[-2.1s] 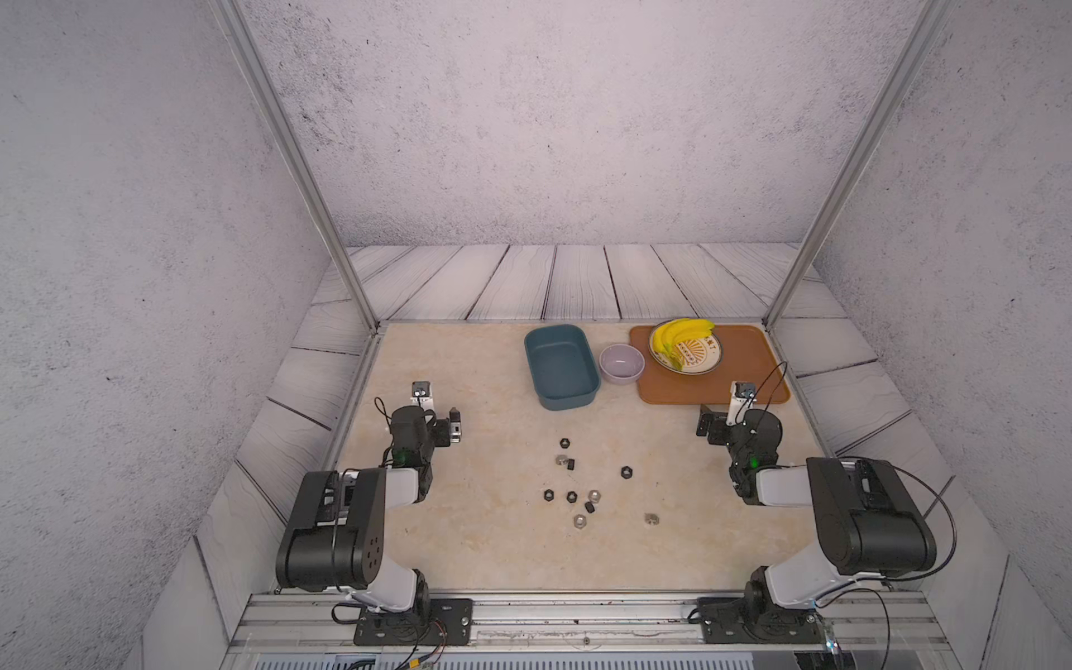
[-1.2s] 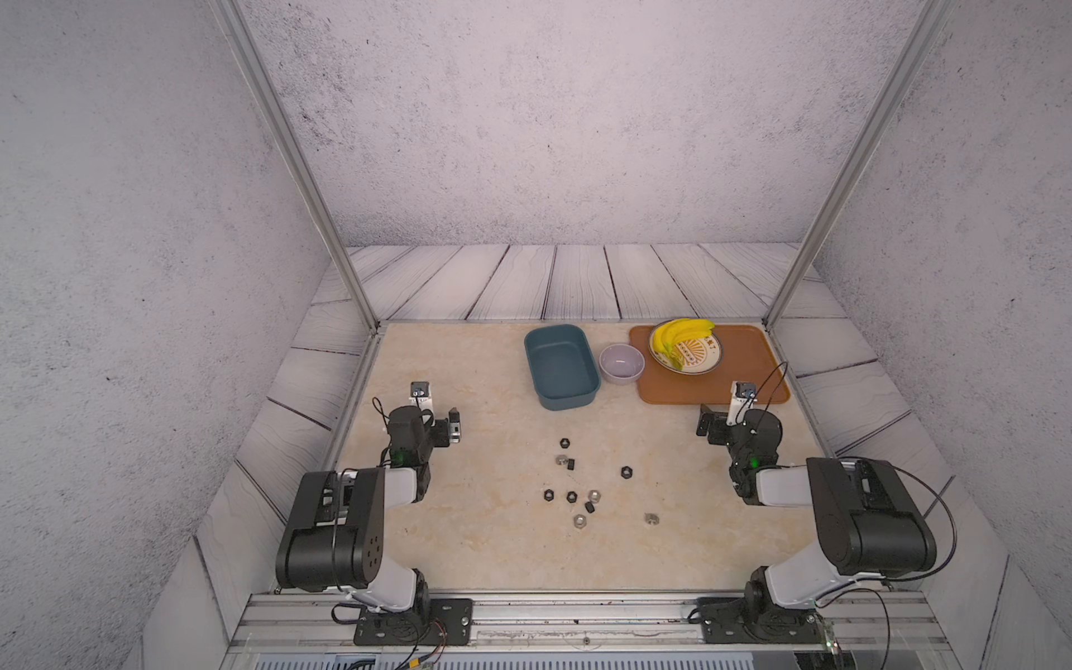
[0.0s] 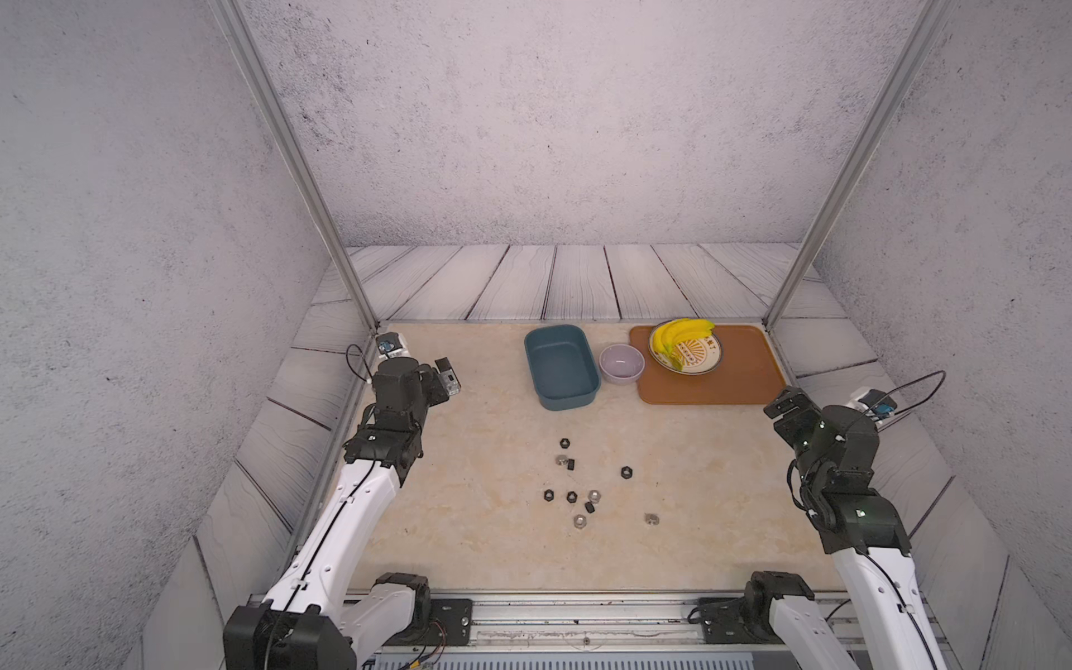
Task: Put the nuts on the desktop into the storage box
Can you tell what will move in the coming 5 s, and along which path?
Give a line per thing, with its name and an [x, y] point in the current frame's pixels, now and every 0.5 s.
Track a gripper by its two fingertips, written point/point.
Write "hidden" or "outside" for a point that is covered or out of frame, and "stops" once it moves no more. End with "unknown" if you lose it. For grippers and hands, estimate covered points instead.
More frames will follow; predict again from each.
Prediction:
teal storage box: [561, 365] [561, 365] [561, 365] [561, 365] [561, 365] [561, 365] [562, 373] [562, 381] [569, 392] [583, 408] [604, 422]
robot's left gripper: [402, 377]/[446, 361] [435, 406]/[470, 385] [462, 414]/[502, 404] [472, 425]/[513, 426] [485, 409]/[522, 417] [494, 412]/[526, 432] [501, 409]/[531, 429] [502, 408]/[533, 428] [501, 409]/[531, 430] [505, 416]/[536, 432] [517, 424]/[548, 440]
robot's right gripper: [785, 388]/[821, 426] [736, 397]/[765, 434] [671, 393]/[701, 425] [613, 388]/[645, 418] [581, 384]/[615, 408] [571, 393]/[598, 410] [575, 398]/[597, 409] [579, 408]/[596, 416] [597, 420]/[613, 426] [621, 433]/[637, 436] [655, 441]/[673, 444]

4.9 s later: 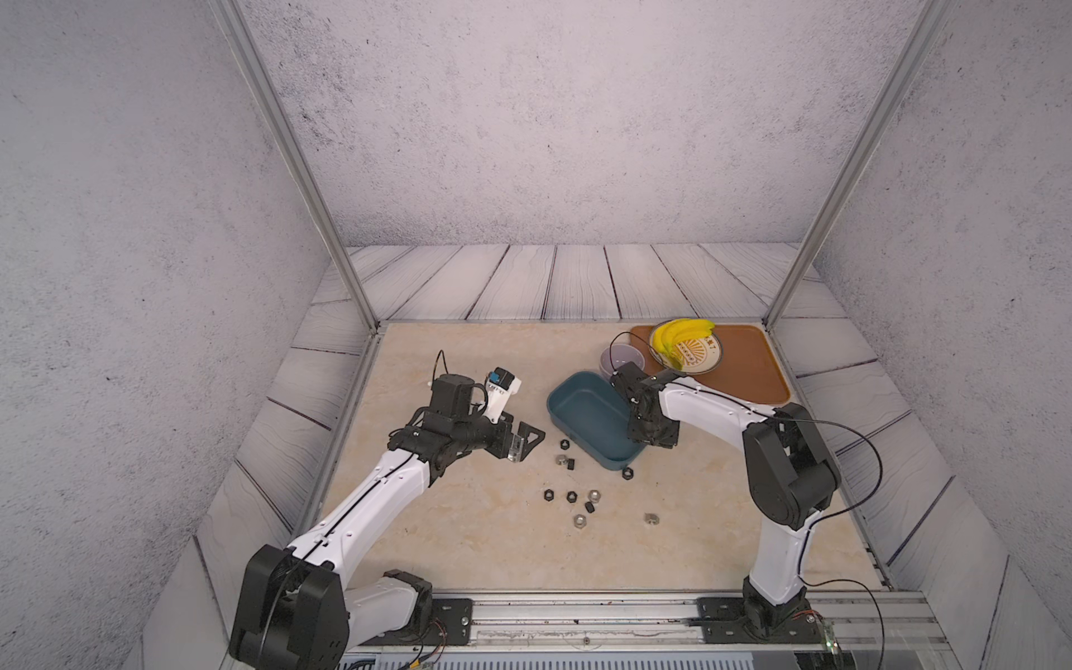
teal storage box: [596, 420] [633, 430] [647, 434] stops
black nut: [628, 474] [647, 491] stops
robot's left gripper: [513, 420]/[544, 435] [534, 440]/[566, 460] [541, 455]/[572, 474] [545, 451]/[579, 468] [536, 460]/[574, 467] [530, 472]/[569, 474] [538, 481]/[575, 479] [536, 481]/[574, 478] [531, 479]/[570, 477] stops
robot's right gripper: [647, 438]/[664, 441] [682, 455]/[702, 459] [696, 457]/[719, 463] [698, 449]/[727, 459] [662, 503]/[695, 509] [642, 525]/[672, 528] [640, 520]/[665, 522] [647, 519]/[659, 521] [649, 506]/[662, 507] [646, 456]/[660, 456] [656, 430]/[668, 430]

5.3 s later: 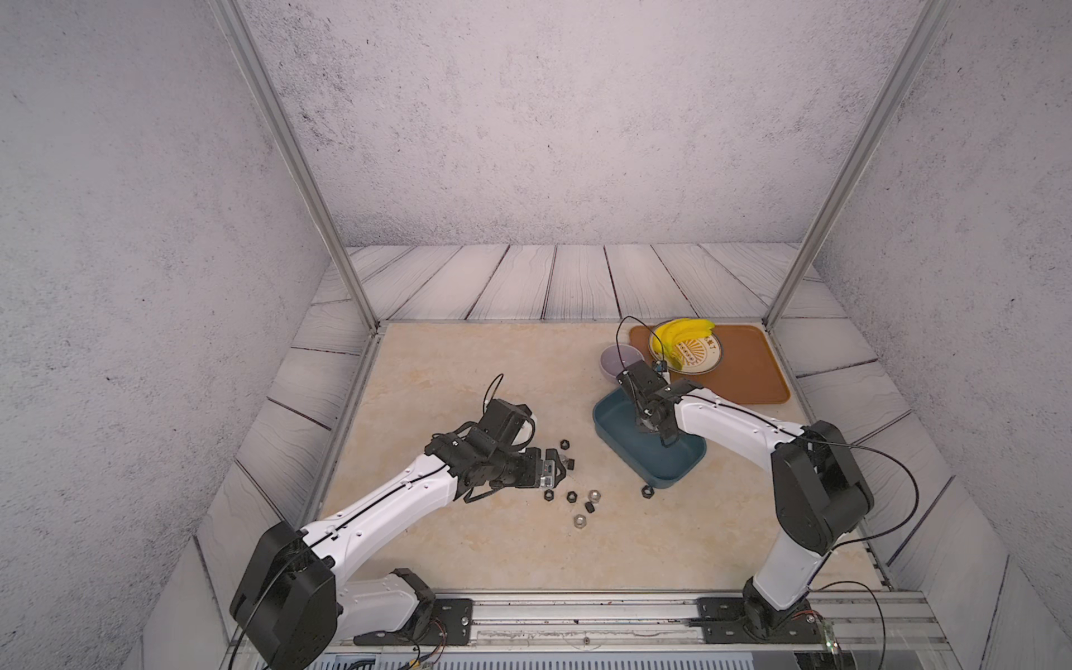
robot's left gripper: [525, 476]/[564, 474] [524, 476]/[564, 474] [523, 476]/[563, 474] [520, 477]/[560, 476] [509, 480]/[551, 478] [516, 468]/[559, 473] [539, 473]/[579, 489] [538, 488]/[567, 502] [539, 492]/[562, 505] [541, 492]/[557, 501] [544, 494]/[552, 499]
robot's right gripper: [657, 418]/[669, 418] [650, 425]/[661, 425] [651, 422]/[664, 424] [647, 422]/[665, 425] [646, 413]/[668, 417] [637, 434]/[682, 440] [645, 499]/[688, 505] [644, 515]/[685, 522] stops

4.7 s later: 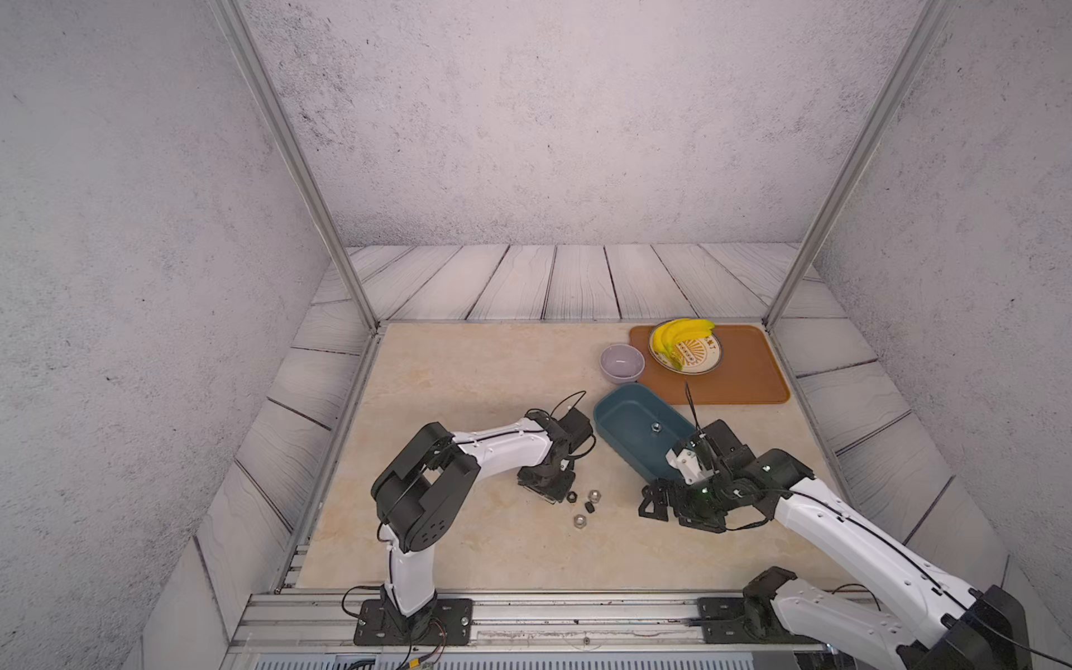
robot's left gripper: [543, 493]/[553, 499] [544, 494]/[552, 499] [563, 465]/[573, 469] [595, 432]/[604, 436] [608, 423]/[617, 427] [617, 417]/[625, 422] [627, 417]/[635, 423] [630, 422]/[637, 427] [639, 415]/[646, 421] [636, 413]/[649, 425] [630, 411]/[647, 425]
robot's right gripper: [639, 513]/[679, 523] [639, 512]/[678, 522] [641, 492]/[681, 501] [655, 469]/[697, 478] [677, 461]/[720, 468] [683, 460]/[728, 467] [687, 461]/[731, 470] [685, 461]/[729, 471] stops

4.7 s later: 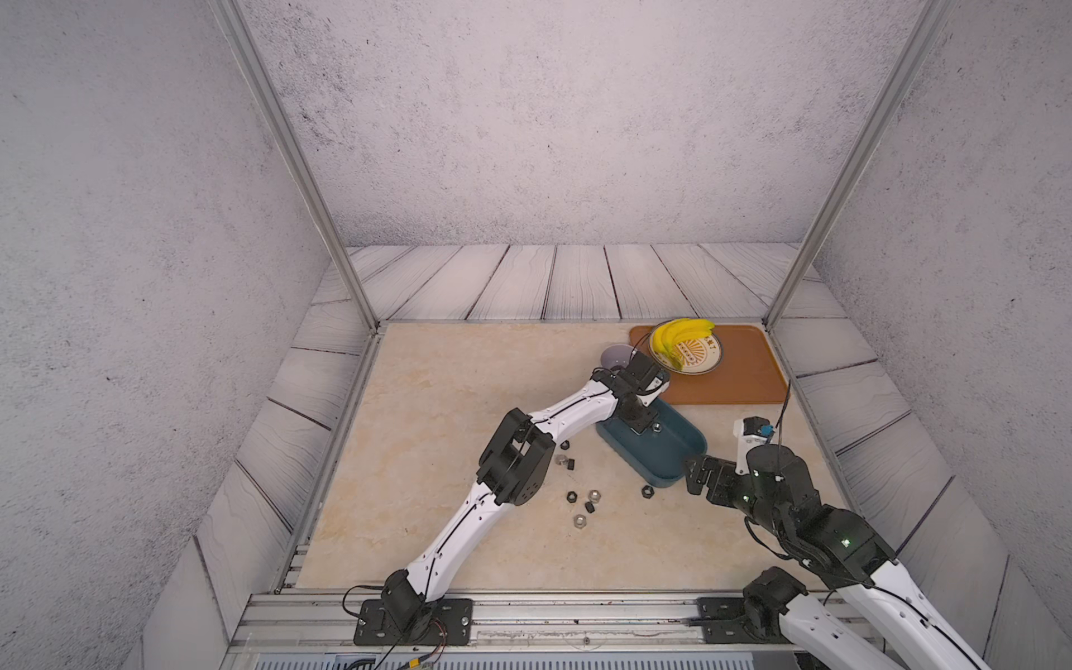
robot's left gripper: [635, 412]/[650, 425] [635, 392]/[652, 406] [594, 385]/[618, 402] [546, 423]/[587, 442] [542, 461]/[581, 474] [562, 474]/[596, 489] [560, 473]/[594, 488] stops
robot's right gripper: [682, 459]/[725, 469] [675, 458]/[716, 465] [650, 461]/[690, 462] [632, 482]/[669, 480] [634, 511]/[672, 506] [642, 507]/[672, 503] [640, 498]/[670, 497] [642, 492]/[662, 490] [638, 493]/[650, 490] [635, 502]/[647, 500] [631, 471]/[644, 469]

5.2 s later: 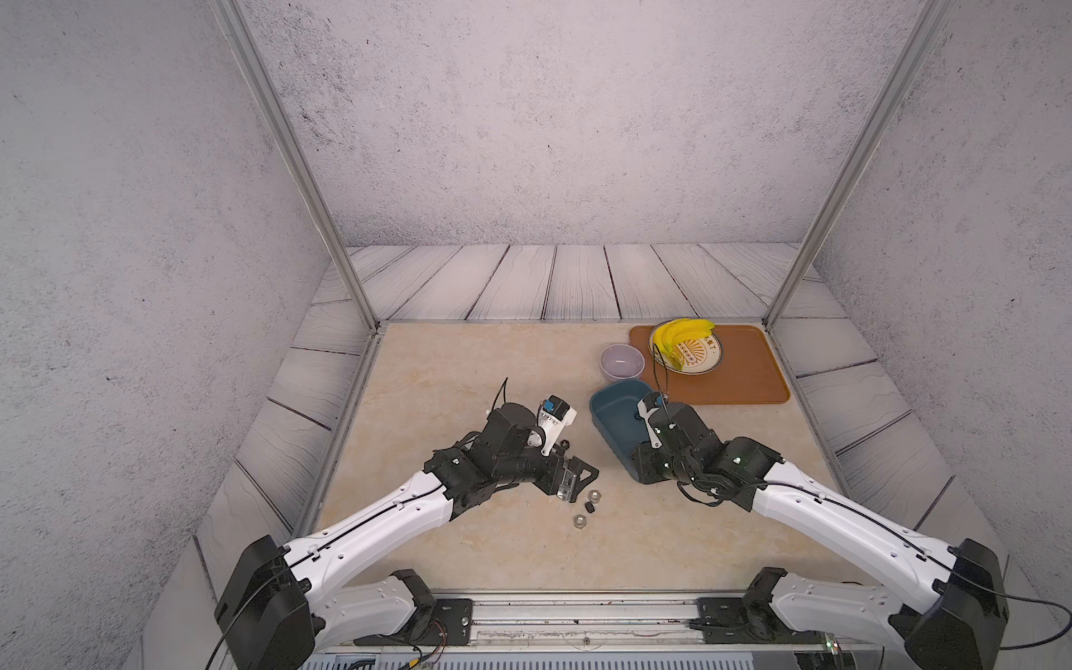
robot's left gripper: [563, 452]/[596, 473] [581, 424]/[611, 454] [592, 425]/[614, 465] [593, 431]/[614, 469] [590, 427]/[613, 464] [588, 424]/[612, 461] [578, 415]/[607, 450] [545, 409]/[583, 435] [521, 423]/[565, 434] [536, 458]/[575, 471] [552, 473]/[585, 489]
robot's right gripper: [629, 456]/[643, 454] [635, 429]/[649, 428] [629, 410]/[642, 410] [624, 406]/[635, 406] [623, 406]/[634, 406] [619, 405]/[640, 405] [625, 380]/[648, 382] [632, 390]/[674, 391] [650, 447]/[693, 449] [652, 489]/[692, 492] [639, 514]/[679, 525]

